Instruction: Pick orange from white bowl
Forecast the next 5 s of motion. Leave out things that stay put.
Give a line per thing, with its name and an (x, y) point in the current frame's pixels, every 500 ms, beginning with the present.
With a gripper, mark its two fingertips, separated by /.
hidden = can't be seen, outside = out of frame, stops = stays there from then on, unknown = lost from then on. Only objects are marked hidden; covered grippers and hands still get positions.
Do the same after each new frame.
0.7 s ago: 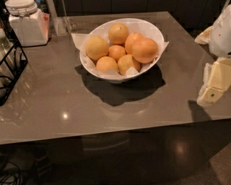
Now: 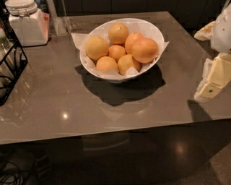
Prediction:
robot gripper: (197, 99)/(195, 37) (168, 70)/(165, 17) (157, 61)/(156, 11) (151, 61)/(154, 14) (144, 60)/(151, 19) (141, 61)/(152, 24) (139, 60)/(151, 29) (137, 58)/(149, 31) (137, 60)/(150, 30) (136, 61)/(150, 29) (136, 62)/(149, 31)

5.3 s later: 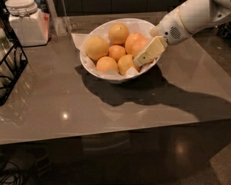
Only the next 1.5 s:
robot gripper: (136, 63)/(149, 33) (135, 66)/(149, 36) (136, 65)/(149, 39) (136, 62)/(147, 40)

